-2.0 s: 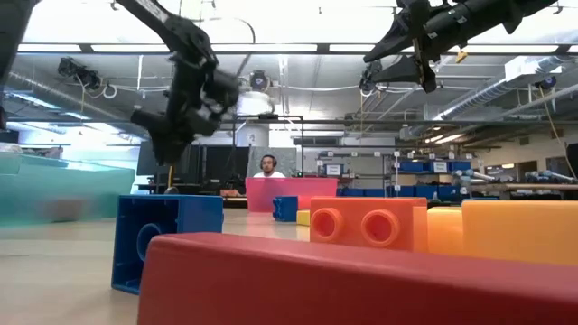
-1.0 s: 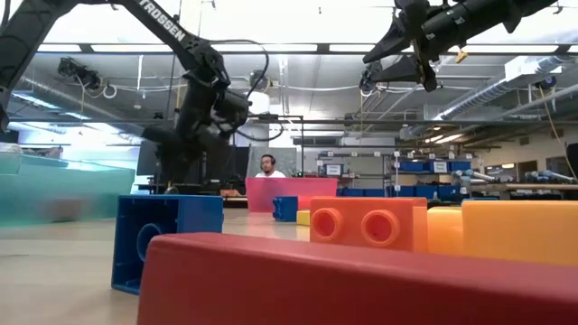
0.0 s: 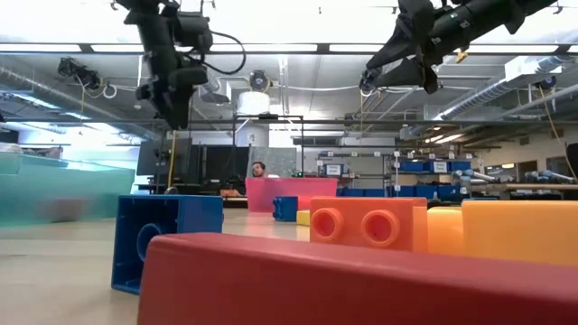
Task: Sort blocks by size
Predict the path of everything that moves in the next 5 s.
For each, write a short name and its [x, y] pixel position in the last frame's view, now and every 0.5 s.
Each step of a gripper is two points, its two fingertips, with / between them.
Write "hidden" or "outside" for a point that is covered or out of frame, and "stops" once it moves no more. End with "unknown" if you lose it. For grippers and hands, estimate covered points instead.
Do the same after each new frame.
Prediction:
small blue block: hidden hidden hidden hidden hidden hidden hidden [160, 150] [104, 113] hidden hidden
robot's left gripper: [176, 130]/[185, 128] [222, 152]/[234, 145] [245, 169]/[261, 159] [207, 162]/[224, 162] [193, 196]/[214, 194] [193, 216]/[216, 215] [196, 213]/[208, 213] [183, 143]/[195, 138] [78, 155]/[96, 152] [61, 170]/[101, 164] [140, 99]/[163, 83]
robot's right gripper: [367, 68]/[374, 85] [367, 67]/[374, 84] [367, 67]/[374, 84] [367, 68]/[375, 86] [367, 68]/[375, 86] [367, 68]/[375, 86] [366, 67]/[375, 85] [365, 63]/[373, 82] [365, 56]/[371, 78] [366, 54]/[371, 77] [358, 47]/[362, 70]

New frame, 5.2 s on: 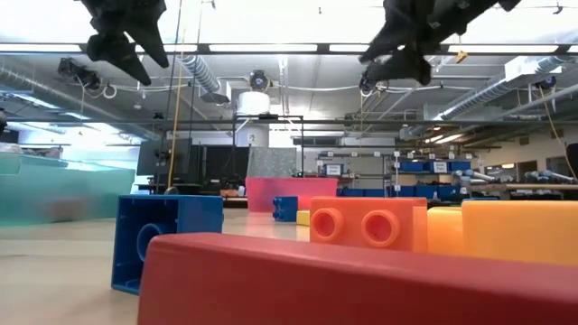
long yellow block: [326, 218] [326, 218] [326, 218] [322, 200] [317, 182] [201, 45] [113, 1] hidden hidden hidden hidden
robot's left gripper: [150, 85]/[167, 68] [157, 82]/[173, 64] [158, 81]/[169, 66] [162, 79]/[168, 66] [169, 74]/[176, 59] [169, 74]/[176, 59] [169, 74]/[174, 61] [165, 77]/[168, 64] [160, 80]/[162, 68] stops
robot's right gripper: [361, 63]/[368, 81] [368, 111]/[384, 121] [327, 168]/[352, 172] [326, 231]/[358, 229] [333, 211]/[350, 210] [189, 27]/[203, 46] outside outside outside outside [119, 43]/[121, 45]

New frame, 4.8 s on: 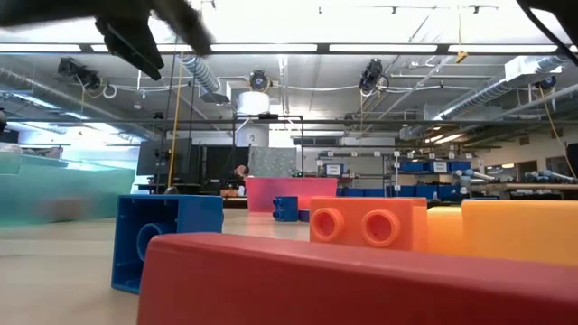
yellow-orange block: [517, 240] [517, 240] [517, 240] [517, 240] [509, 232] [369, 76] [293, 104] [305, 156] hidden hidden hidden
robot's left gripper: [160, 80]/[162, 69] [160, 80]/[162, 68] [160, 80]/[163, 68] [165, 77]/[169, 64] [168, 75]/[172, 61] [189, 58]/[197, 38] [195, 53]/[203, 31] [193, 54]/[204, 36] stops
robot's right gripper: [14, 13]/[18, 16] [185, 65]/[205, 81] [466, 74]/[490, 107] outside [561, 279]/[566, 264] [361, 47]/[377, 52] [287, 111]/[298, 112] [305, 162]/[313, 163] [311, 172]/[322, 175] [318, 138]/[320, 140] [369, 114]/[369, 114]

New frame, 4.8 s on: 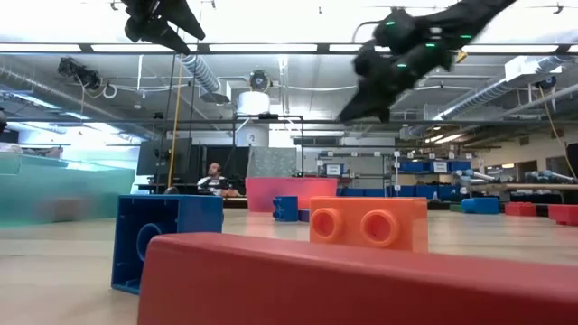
robot's left gripper: [191, 54]/[205, 39] [193, 57]/[207, 43] [208, 73]/[223, 63] [213, 71]/[229, 60] [219, 64]/[237, 51] [227, 51]/[247, 34] [229, 47]/[248, 32] [232, 45]/[252, 29] [244, 86]/[269, 72] [252, 125]/[282, 101] [249, 143]/[276, 119]
robot's right gripper: [340, 117]/[340, 118] [400, 104]/[400, 104] [426, 107]/[426, 107] [442, 93]/[442, 93] stops

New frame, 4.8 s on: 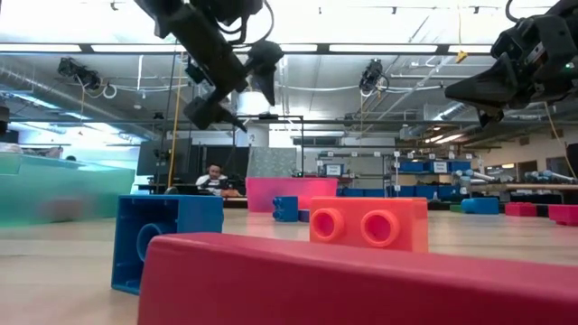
robot's left gripper: [247, 129]/[274, 104] [242, 154]/[264, 137] [222, 131]/[229, 128] [214, 140]/[215, 140] [215, 145]/[216, 145] [186, 157]/[186, 157] [112, 146]/[112, 146] [110, 177]/[110, 177] [106, 195]/[106, 195] [117, 185]/[117, 185] [109, 190]/[109, 190]

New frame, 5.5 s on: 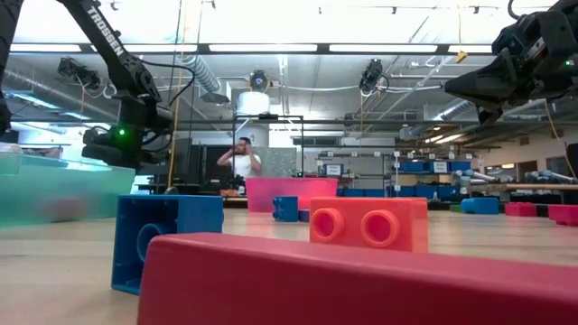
robot's left gripper: [119, 197]/[119, 197] [134, 199]/[134, 199] [175, 198]/[175, 198] [198, 179]/[199, 178] [191, 173]/[192, 172] [190, 174]/[199, 172] [177, 190]/[192, 190] [178, 199]/[193, 199] [189, 209]/[200, 208] [197, 188]/[205, 188] [170, 131]/[179, 133]

